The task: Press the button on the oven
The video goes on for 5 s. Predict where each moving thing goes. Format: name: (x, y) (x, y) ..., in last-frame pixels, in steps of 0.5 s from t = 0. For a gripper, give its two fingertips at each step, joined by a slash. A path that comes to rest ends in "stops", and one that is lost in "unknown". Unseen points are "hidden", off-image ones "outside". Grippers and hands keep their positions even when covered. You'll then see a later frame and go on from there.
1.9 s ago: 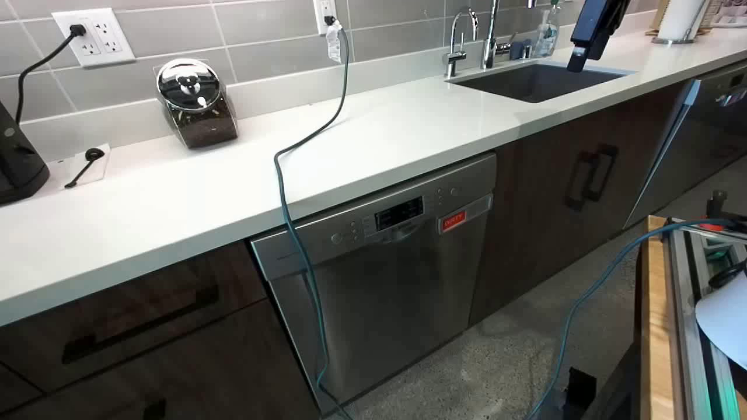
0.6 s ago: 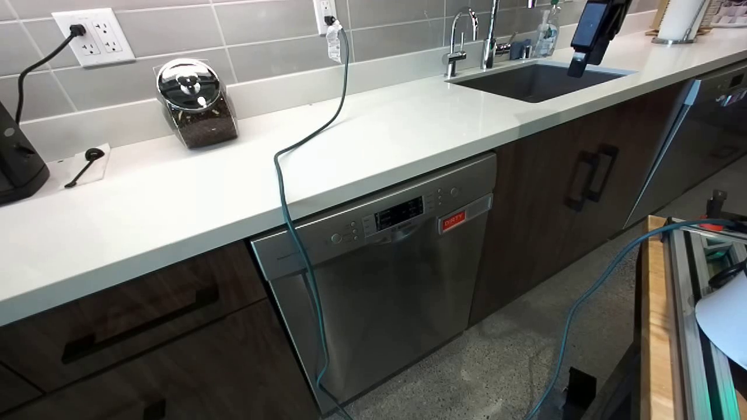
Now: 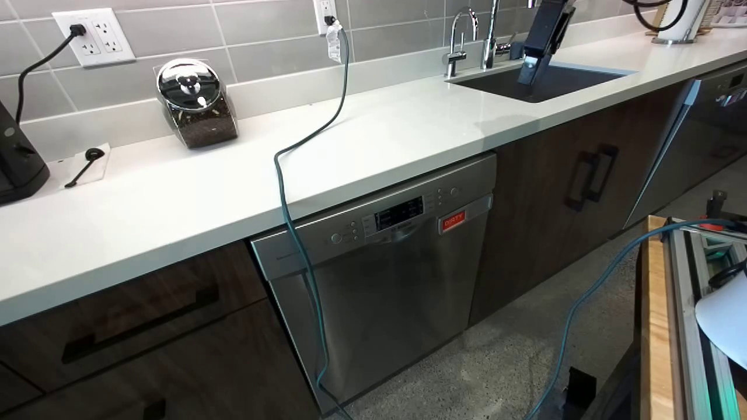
gripper: (536, 78)/(525, 85) (488, 114)/(488, 119) (482, 119)/(483, 124) (473, 145)/(478, 148) (427, 153)/(419, 165) (410, 176)/(396, 196) (423, 210)/(407, 231) (424, 214)/(408, 236) (415, 216)/(394, 236) (403, 220)/(380, 241) (388, 232)/(369, 254)

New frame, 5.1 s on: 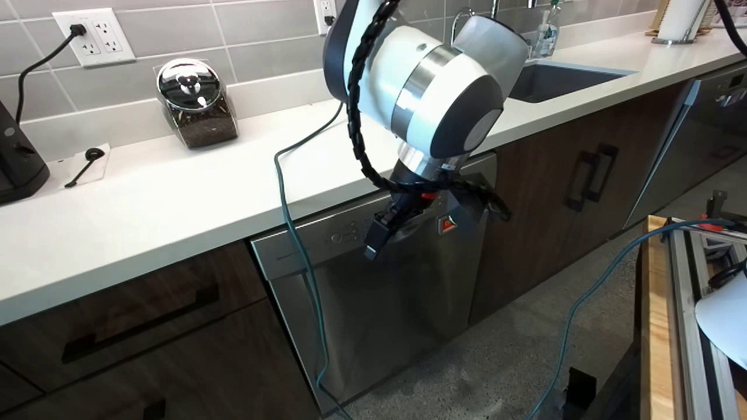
gripper: (386, 238)/(370, 256) (379, 241)/(375, 244) (381, 247)/(381, 248) (383, 244)/(382, 245) (382, 244)/(382, 244) (378, 242)/(378, 242) (374, 240)/(373, 240) stops

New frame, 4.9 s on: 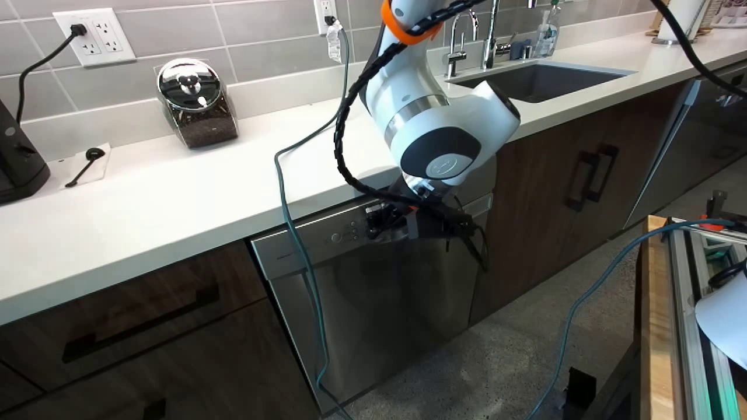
gripper: (371, 237)/(371, 237) (371, 237)/(371, 237) (371, 237)/(371, 237) (371, 238)/(371, 238) (386, 238)/(376, 241) (408, 236)/(383, 249) (419, 239)/(395, 258) (429, 235)/(405, 256) (425, 219)/(401, 242) (415, 203)/(392, 225) (410, 191)/(384, 213)

